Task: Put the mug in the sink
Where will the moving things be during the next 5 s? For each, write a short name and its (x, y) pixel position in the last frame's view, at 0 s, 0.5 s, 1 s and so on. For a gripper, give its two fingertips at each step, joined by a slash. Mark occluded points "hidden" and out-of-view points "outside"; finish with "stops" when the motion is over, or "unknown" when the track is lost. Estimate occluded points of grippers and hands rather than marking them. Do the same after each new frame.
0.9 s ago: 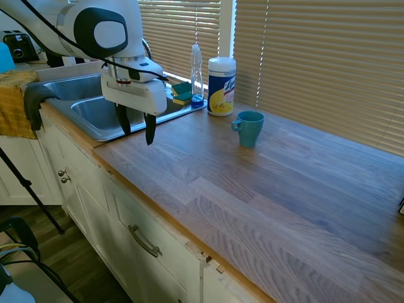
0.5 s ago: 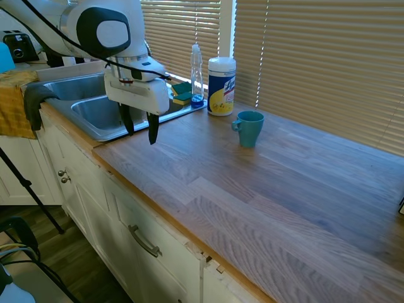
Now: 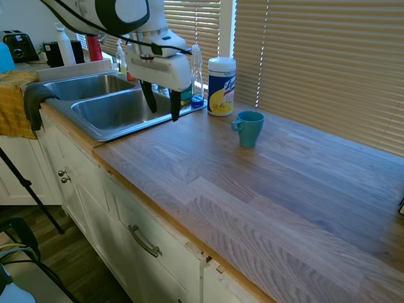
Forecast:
teal mug: (249, 129) (249, 129) (249, 129) (249, 129) (248, 129) (243, 128) (242, 123) (223, 106) (184, 80) (163, 72) (145, 81)
robot gripper: (155, 112)/(175, 121) (191, 93)/(210, 101) (205, 102)/(224, 110) (218, 114)/(235, 121) (229, 125)/(245, 131) (231, 131)/(239, 134) (231, 125)/(237, 128) (211, 106)/(216, 109) (175, 77)/(180, 79) (155, 69)/(160, 71) (137, 80)/(142, 81)

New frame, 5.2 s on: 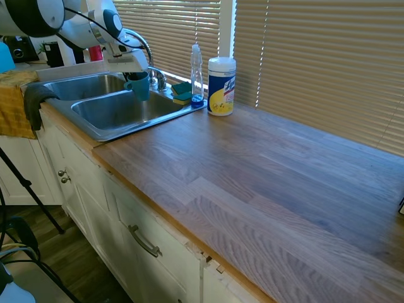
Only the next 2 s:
robot gripper: (131, 85)/(135, 85) (133, 102)/(137, 103) (134, 120)/(139, 121) (135, 127)/(141, 128) (134, 125)/(143, 127)

